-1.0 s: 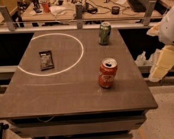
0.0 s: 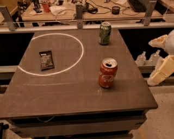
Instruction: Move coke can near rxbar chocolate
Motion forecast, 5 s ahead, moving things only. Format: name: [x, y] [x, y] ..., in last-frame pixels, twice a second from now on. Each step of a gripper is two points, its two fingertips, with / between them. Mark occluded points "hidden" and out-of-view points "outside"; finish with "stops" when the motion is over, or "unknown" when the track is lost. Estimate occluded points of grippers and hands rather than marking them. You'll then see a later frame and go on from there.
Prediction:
robot gripper: [149, 43]/[148, 83] [145, 50]/[145, 90] [140, 53]/[145, 97] [136, 54]/[140, 98] [135, 53]/[138, 97] [125, 52]/[126, 92] [116, 50]/[114, 88] [110, 52]/[109, 87] [104, 53]/[104, 84] [101, 58]/[100, 75] [101, 59]/[100, 74]

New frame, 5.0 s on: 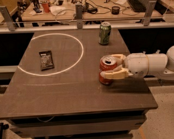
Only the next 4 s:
red coke can: [108, 70] [102, 61] [95, 50] [87, 46] [76, 43] [66, 44] [59, 46] [58, 49] [56, 52]
robot gripper: [101, 59]/[100, 74] [96, 51]/[95, 65] [89, 41]/[87, 53] [81, 36]/[79, 47] [70, 34]/[68, 44] [60, 35]/[58, 45] [54, 38]/[51, 48] [52, 41]/[49, 51] [51, 43]/[48, 54]

